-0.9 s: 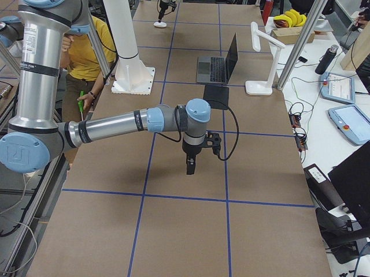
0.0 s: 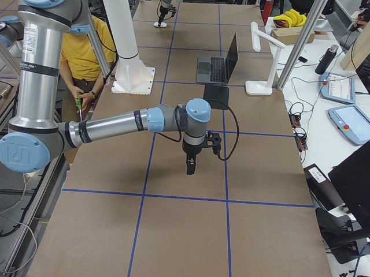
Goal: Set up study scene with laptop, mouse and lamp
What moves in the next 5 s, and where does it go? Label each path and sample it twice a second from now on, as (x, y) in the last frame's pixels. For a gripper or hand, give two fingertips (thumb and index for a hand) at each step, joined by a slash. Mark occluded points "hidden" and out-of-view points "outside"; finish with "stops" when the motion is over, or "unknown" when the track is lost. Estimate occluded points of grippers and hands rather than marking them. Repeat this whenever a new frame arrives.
white computer mouse: (160, 25) (159, 24) (159, 24) (160, 25) (167, 30) (174, 35) (179, 40) (191, 53) (206, 71) (214, 84) (216, 92)
hand on the right: (79, 96)/(79, 107) (75, 80)/(73, 89) (71, 64)/(67, 70) (70, 51)/(64, 55) (72, 45)/(67, 48) (75, 39)/(69, 41) (76, 67)/(72, 74) (77, 94)/(77, 104) stops
robot's left gripper: (161, 23)/(159, 28) (160, 26)/(158, 29) (160, 26)/(158, 29) (159, 26)/(157, 28) (163, 30)/(162, 32) (172, 36)/(171, 39) (181, 43)/(181, 47) (193, 56)/(193, 61) (207, 74)/(207, 80) (214, 81)/(215, 88) (219, 84)/(219, 91)
robot's right gripper: (189, 156)/(189, 174) (189, 156)/(190, 174) (190, 156)/(190, 173) (190, 156)/(191, 173) (190, 156)/(190, 174) (190, 157)/(190, 174) (190, 159)/(190, 176) (190, 161)/(189, 179) stops

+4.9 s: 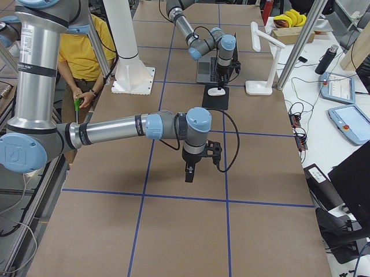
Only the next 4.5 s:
hand on the left: (81, 95)/(77, 103) (78, 94)/(74, 102) (74, 94)/(70, 101) (71, 94)/(67, 100) stops
hand on the right: (77, 96)/(78, 107) (74, 95)/(73, 106) (70, 94)/(69, 104) (67, 93)/(64, 103) (67, 93)/(64, 103) stops
robot's left gripper: (218, 84)/(219, 91) (219, 82)/(220, 91) (214, 73)/(214, 81) (210, 50)/(208, 57) (213, 23)/(209, 28) (208, 1)/(204, 6) outside stops
robot's right gripper: (189, 163)/(188, 181) (190, 162)/(189, 180) (188, 165)/(187, 184) (183, 170)/(183, 190) (183, 172)/(184, 192) (184, 172)/(184, 192) (184, 172)/(185, 192) (186, 170)/(187, 190) stops

